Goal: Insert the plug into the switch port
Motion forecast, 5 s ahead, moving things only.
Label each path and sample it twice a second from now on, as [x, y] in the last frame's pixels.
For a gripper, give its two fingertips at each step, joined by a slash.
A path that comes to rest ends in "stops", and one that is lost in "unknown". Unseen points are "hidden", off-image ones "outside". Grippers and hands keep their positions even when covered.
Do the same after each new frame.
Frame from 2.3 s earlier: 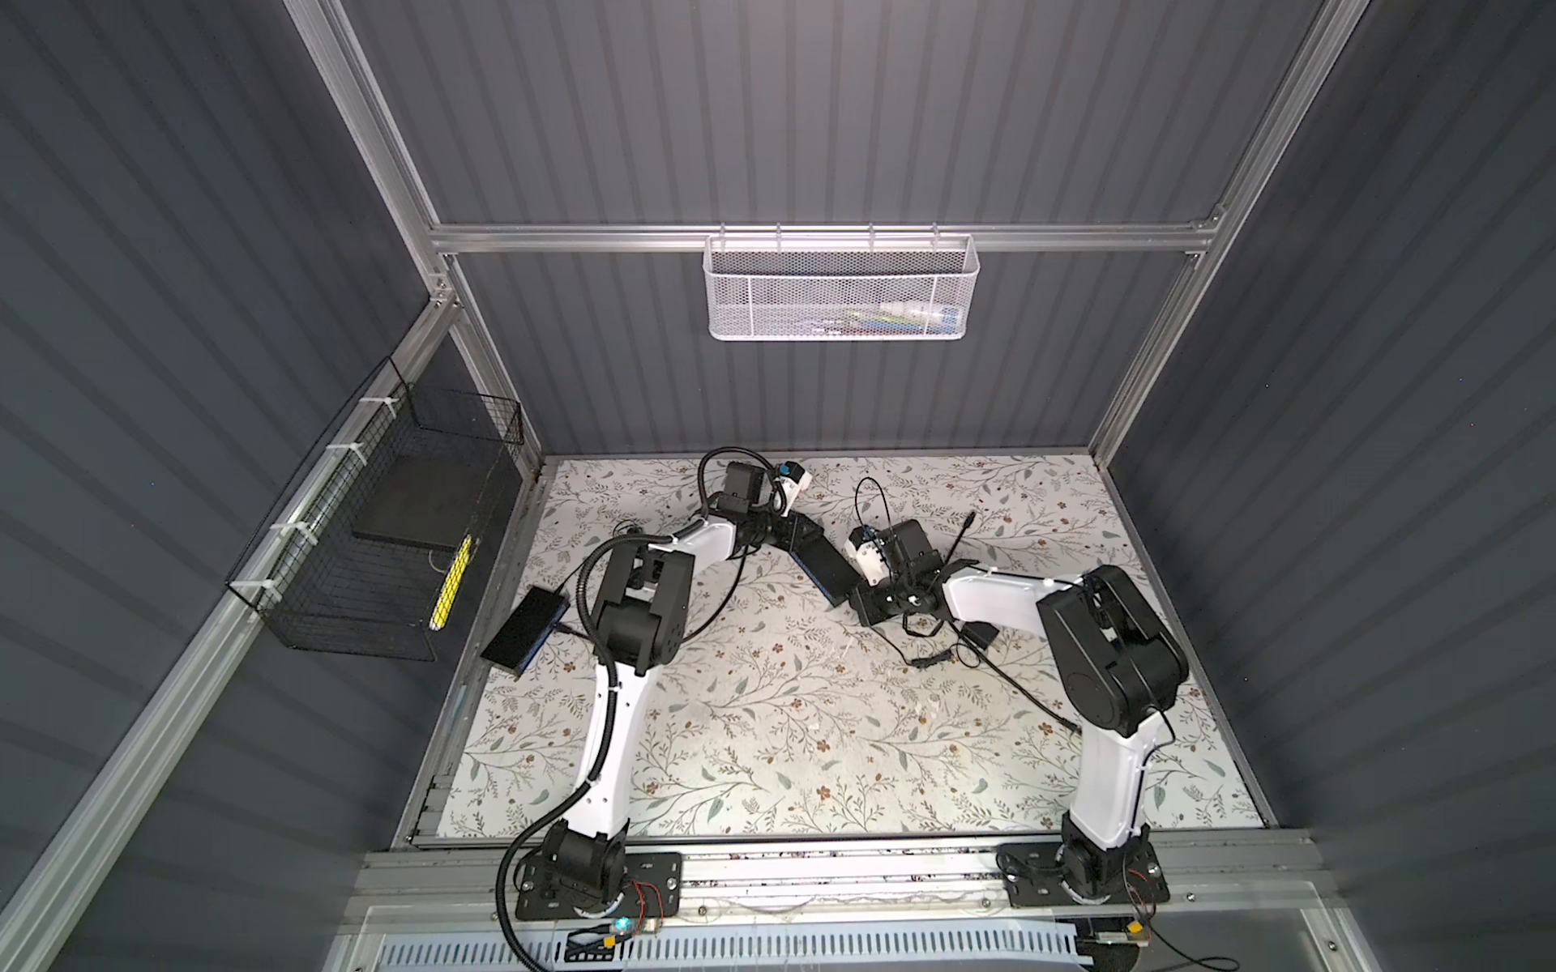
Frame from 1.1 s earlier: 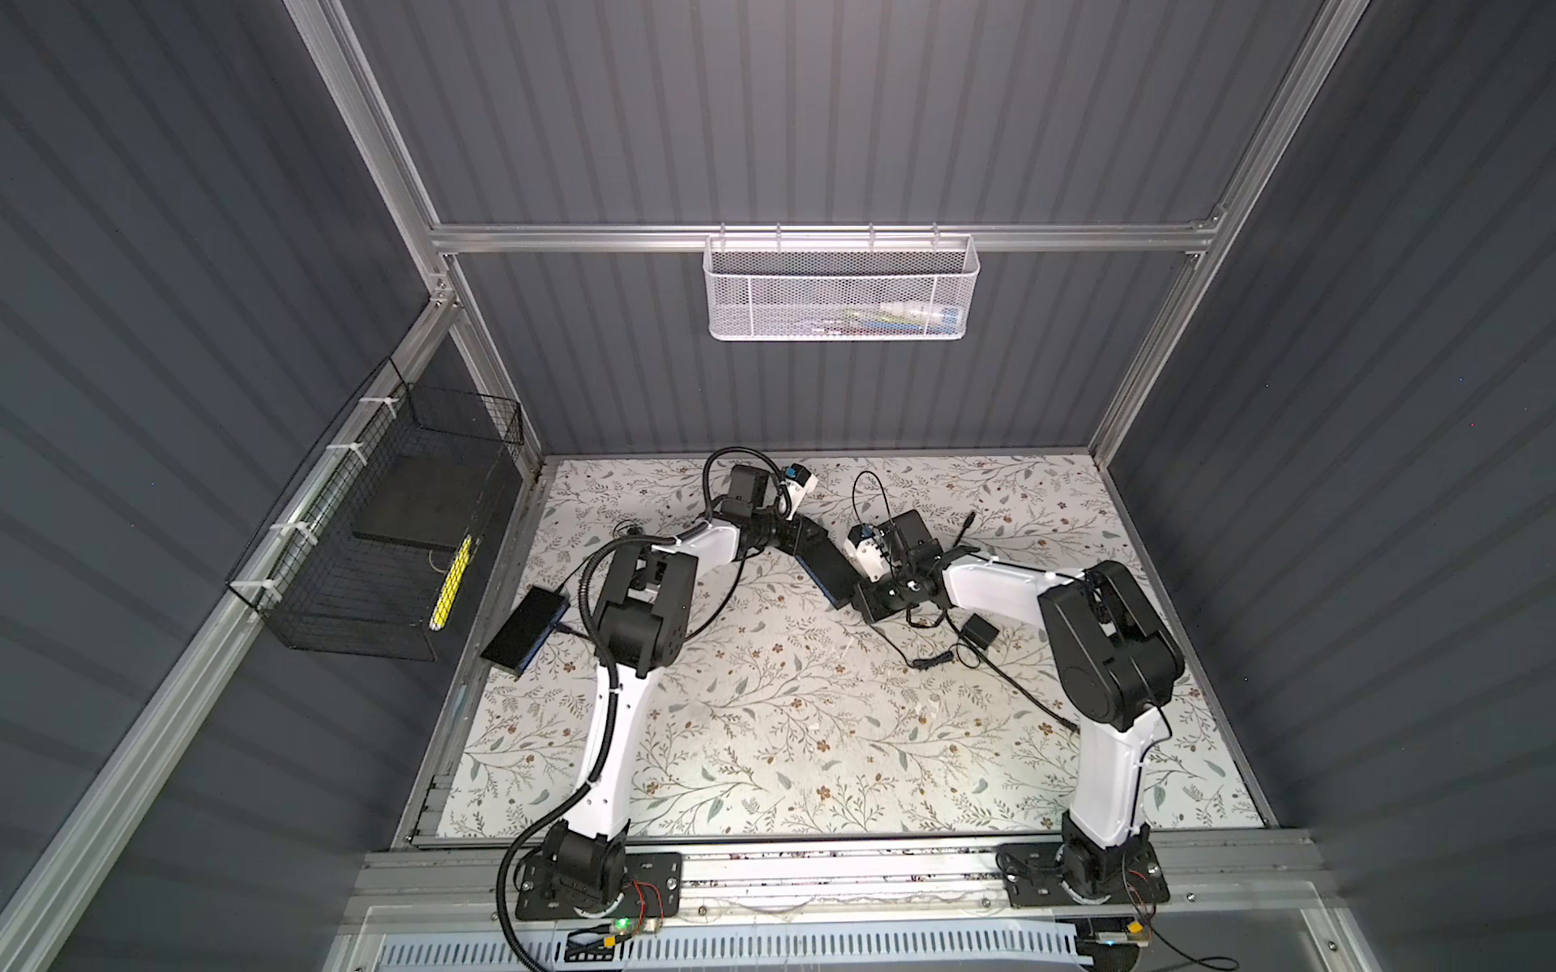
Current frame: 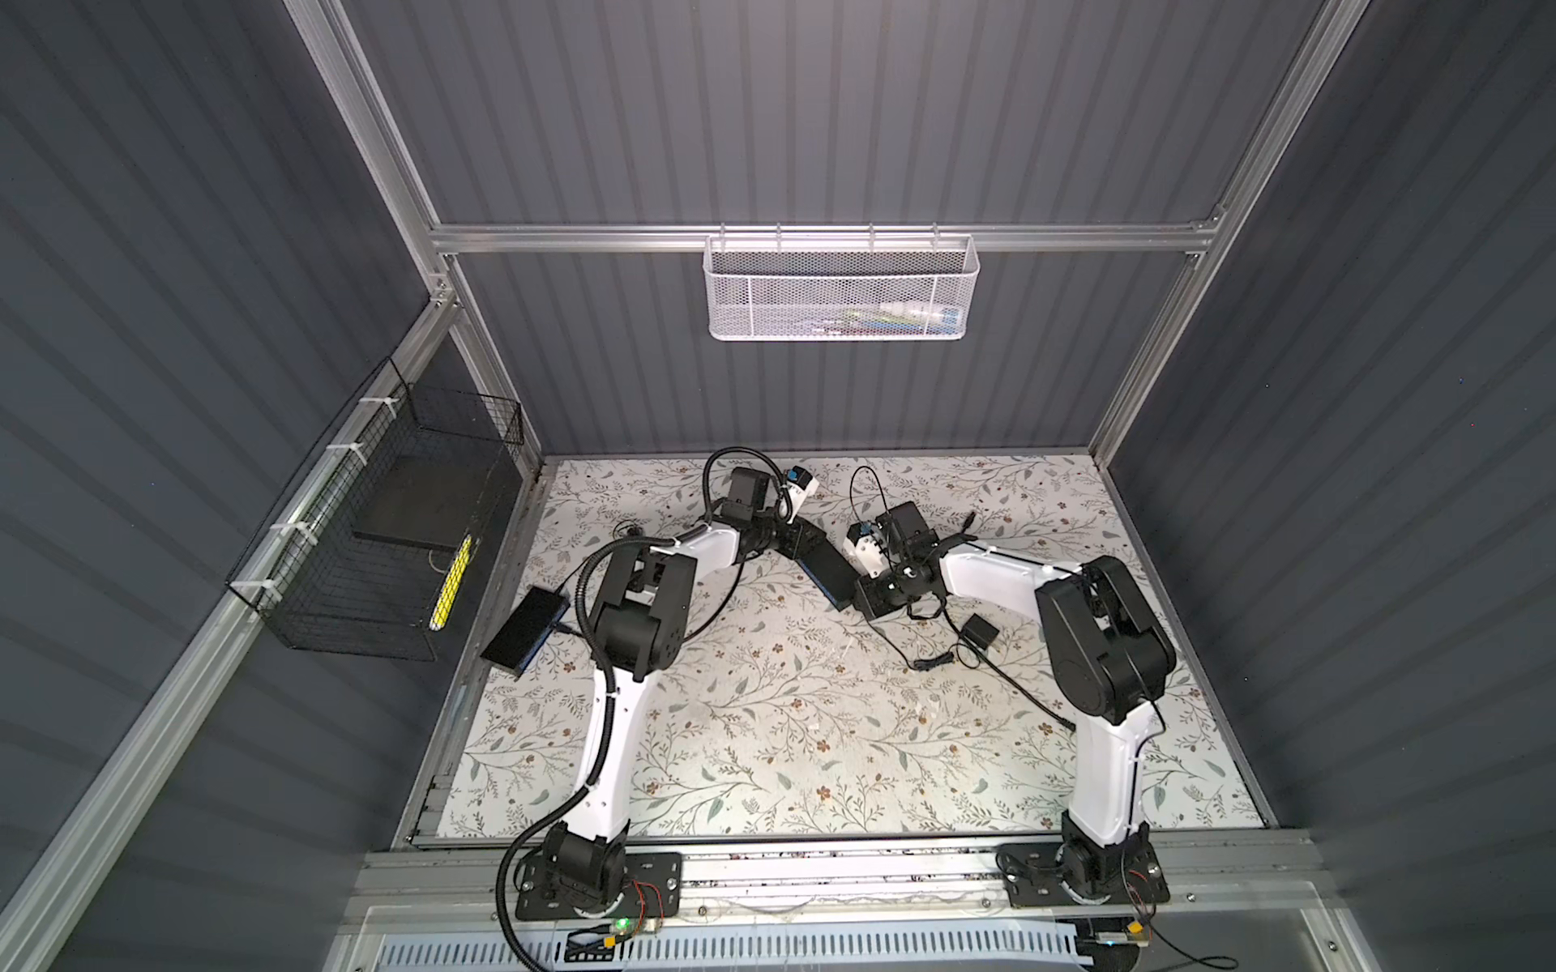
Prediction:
black power adapter: [977, 632] [977, 632] [977, 632] [977, 632] [977, 632] [977, 633] [977, 637] [977, 646] [977, 656] [973, 653] [951, 614]
robot's left gripper: [822, 537]/[828, 540] [821, 536]/[827, 539] [817, 543]/[825, 546] [796, 548]/[810, 552] [793, 506]/[808, 513] [787, 531]/[801, 536] stops
robot's right gripper: [855, 603]/[855, 602] [854, 603]/[856, 602] [861, 575]/[870, 571] [916, 580]/[938, 574] [970, 625]/[1010, 633] [963, 627]/[1003, 633] [959, 626]/[998, 630] [959, 632]/[989, 634] [956, 644]/[988, 645] [955, 649]/[975, 651] [942, 590]/[962, 590]

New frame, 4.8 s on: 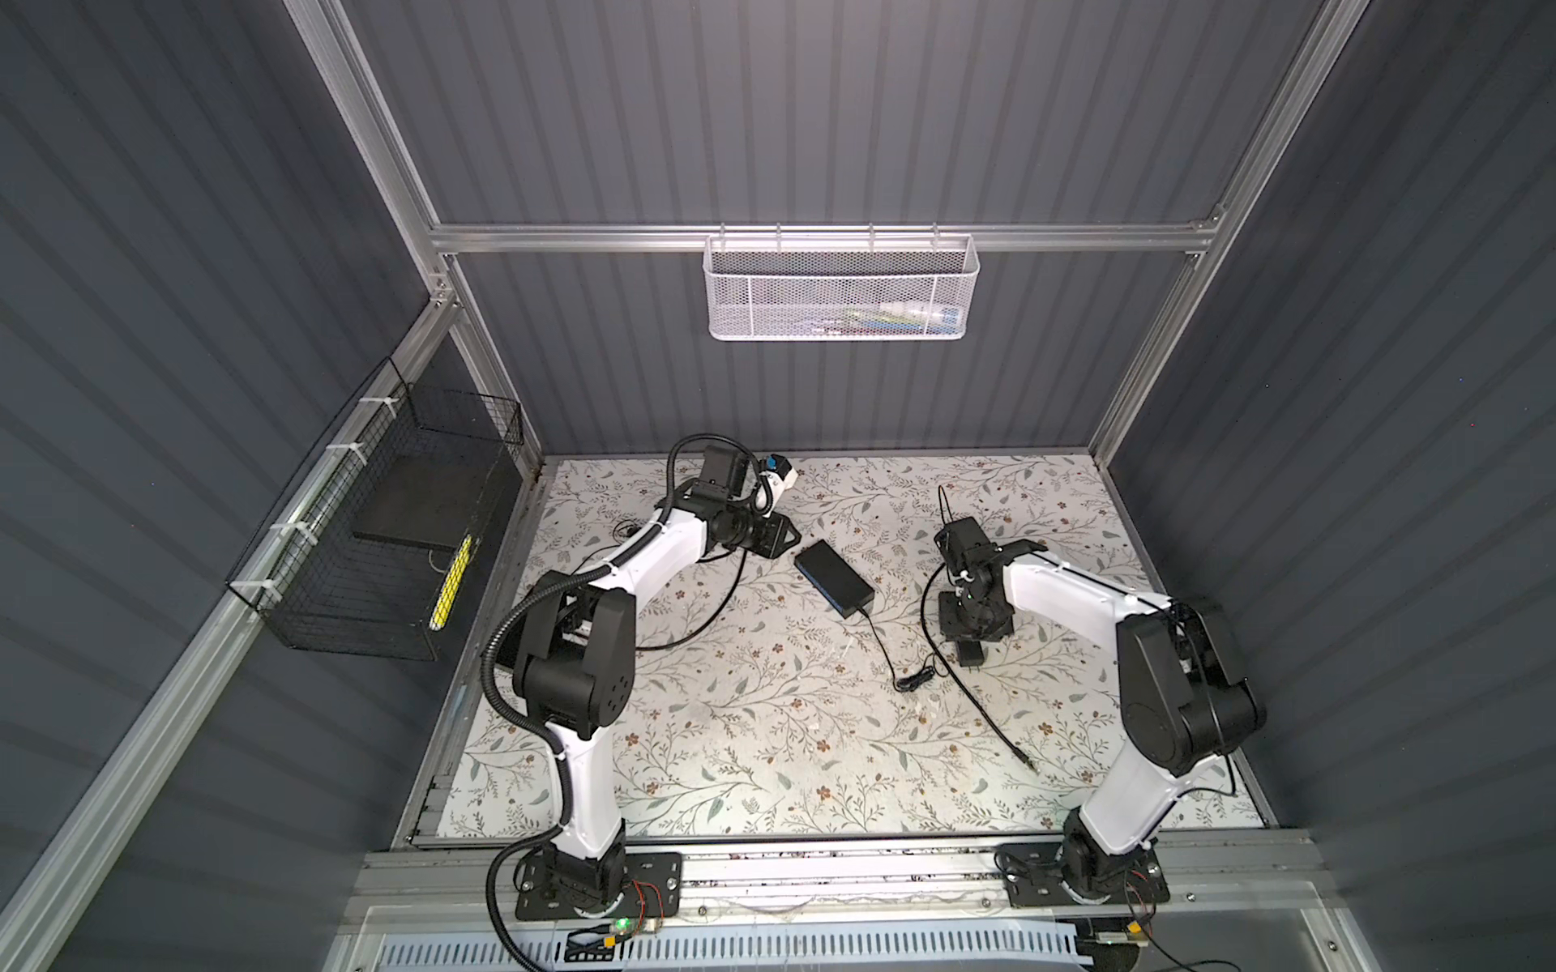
black power adapter: [970, 651] [921, 559] stops
black ethernet cable: [941, 654] [943, 644] [943, 644] [943, 644] [947, 644] [966, 644] [976, 612] [978, 547] [983, 521] stops
robot's left gripper: [787, 534]/[799, 539] [783, 536]/[795, 541] [772, 534]/[786, 539] [766, 524]/[783, 531] [774, 525]/[790, 531] [772, 527]/[789, 533] [775, 526]/[791, 533] [846, 577]/[859, 585] [884, 577]/[897, 589] [899, 590]/[914, 602] [920, 598]/[933, 610]
robot's right gripper: [954, 633]/[974, 633] [905, 543]/[923, 542] [895, 542]/[918, 541] [949, 594]/[983, 593] [959, 692]/[982, 691] [964, 687]/[965, 687] [977, 628]/[978, 628] [956, 550]/[956, 550] [947, 527]/[948, 527] [957, 518]/[958, 518] [956, 516]/[956, 516]

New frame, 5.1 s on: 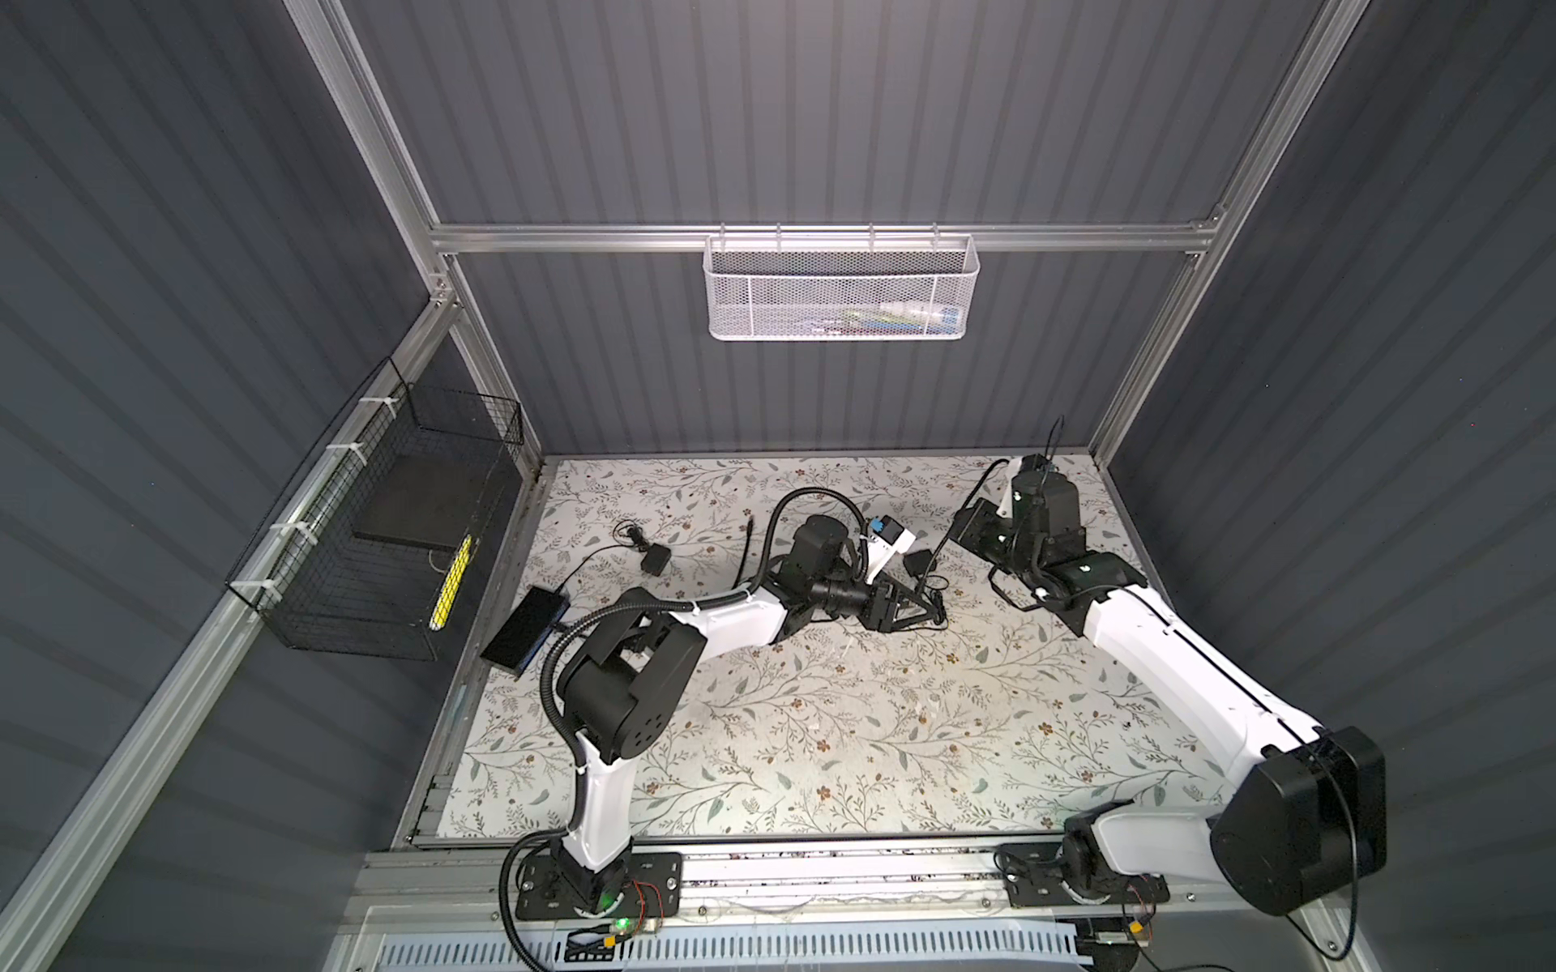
black ethernet cable: [985, 515] [992, 520] [1003, 535] [1015, 556] [1013, 575] [993, 580] [987, 585] [989, 604] [980, 619] stops
robot's left gripper: [920, 599]/[933, 611] [924, 600]/[928, 603] [916, 591]/[920, 594] [890, 578]/[892, 583] [858, 588]/[860, 594] [856, 589]/[858, 595] [854, 599]/[856, 606] [859, 595]/[859, 602] [865, 594]/[865, 599] [869, 595]/[870, 600] [857, 585]/[861, 603]
robot's right gripper: [957, 515]/[958, 515] [963, 518]/[963, 518] [968, 526]/[983, 535] [959, 533]/[990, 525] [933, 580]/[949, 551] [908, 596]/[920, 563] [900, 597]/[911, 564] [904, 614]/[915, 583] [886, 629]/[901, 601] [877, 604]/[890, 582] [877, 600]/[878, 597]

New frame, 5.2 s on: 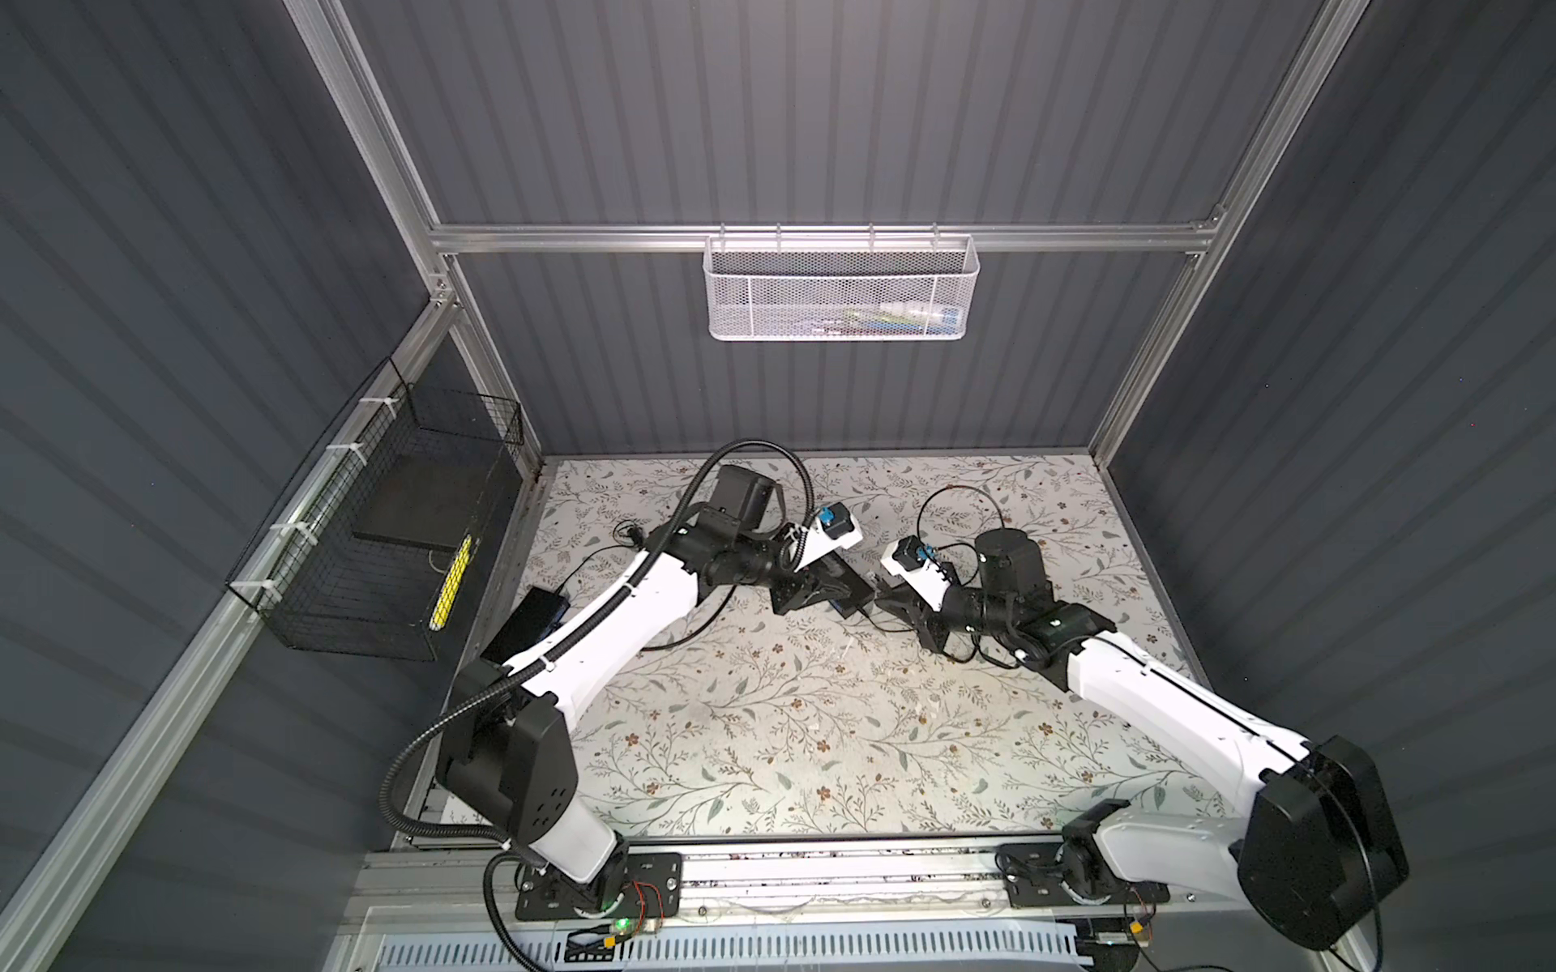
robot's left gripper: [841, 573]/[846, 591] [840, 557]/[847, 571] [848, 550]/[852, 560] [860, 572]/[864, 583] [850, 570]/[854, 581] [847, 558]/[851, 569] [868, 567]/[870, 577] [869, 571]/[869, 574] [868, 573]/[868, 574] [863, 558]/[864, 559] [860, 557]/[861, 558]

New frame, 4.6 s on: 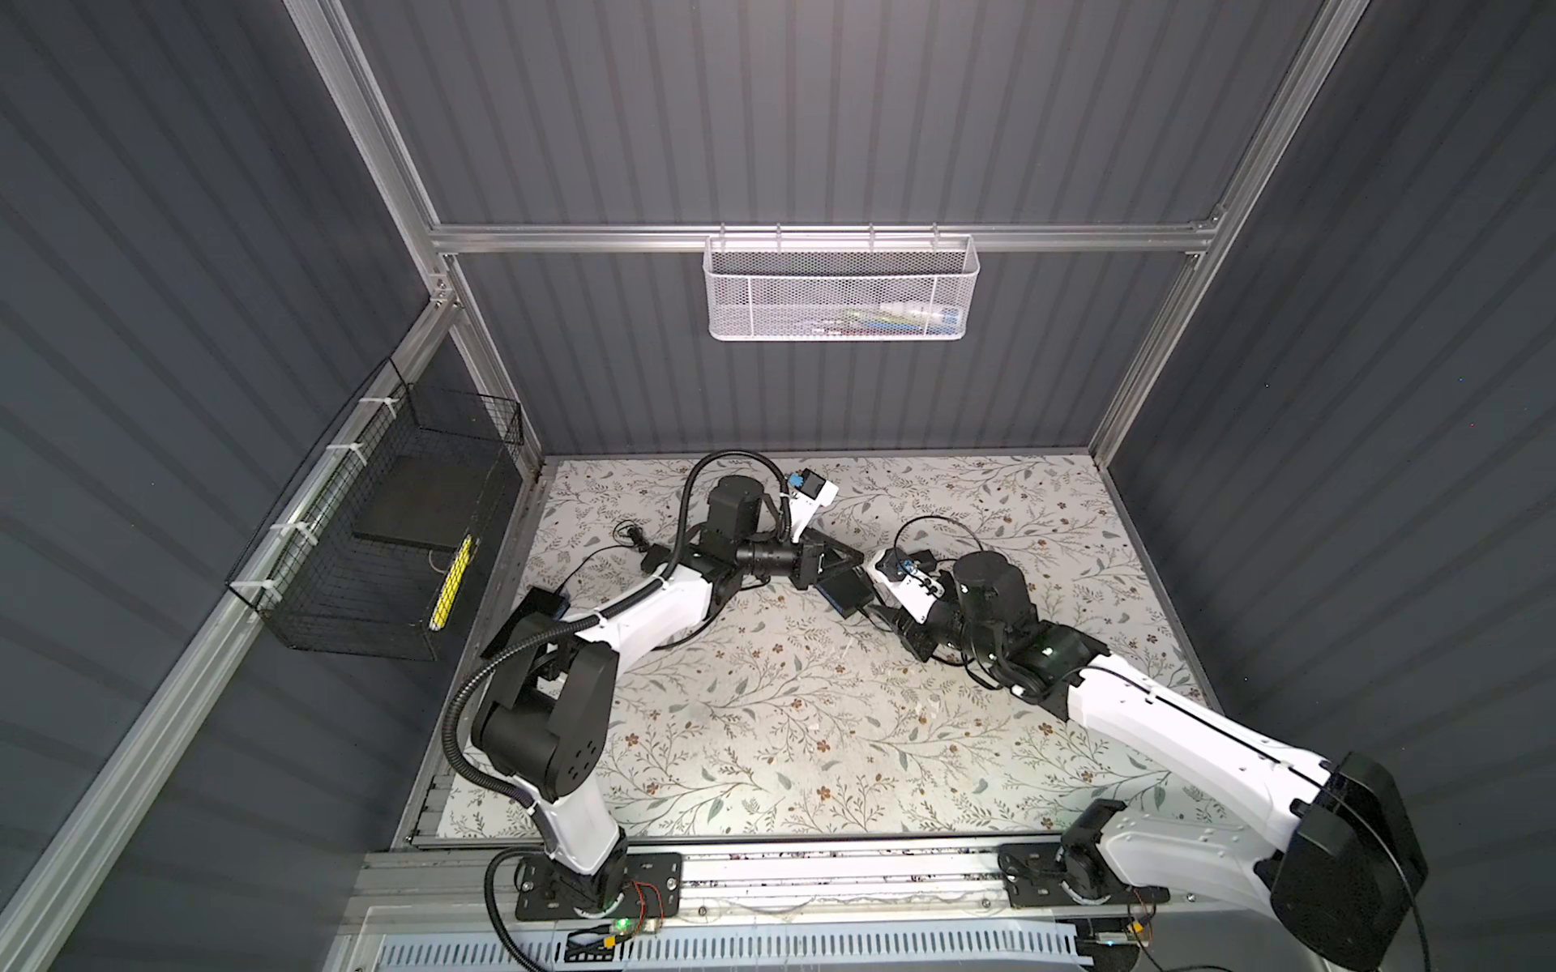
black ethernet cable: [968, 637] [963, 637] [960, 637] [958, 637] [958, 637] [965, 644] [979, 659] [993, 677] stops
robot's left gripper: [862, 557]/[863, 558] [860, 557]/[861, 558] [860, 558]/[862, 559] [860, 559]/[861, 560] [859, 558]/[861, 559] [831, 532]/[842, 538] [791, 539]/[801, 540] [789, 534]/[800, 534] [804, 525]/[814, 525] [813, 533]/[822, 532] [814, 537]/[823, 536]
robot's right gripper: [871, 607]/[885, 586] [862, 589]/[874, 573] [857, 586]/[868, 571] [858, 584]/[864, 576] [858, 582]/[863, 577] [870, 593]/[875, 588] [869, 628]/[873, 624] [855, 638]/[859, 635] [857, 624]/[861, 621] [855, 609]/[860, 607] [857, 603]/[861, 601]

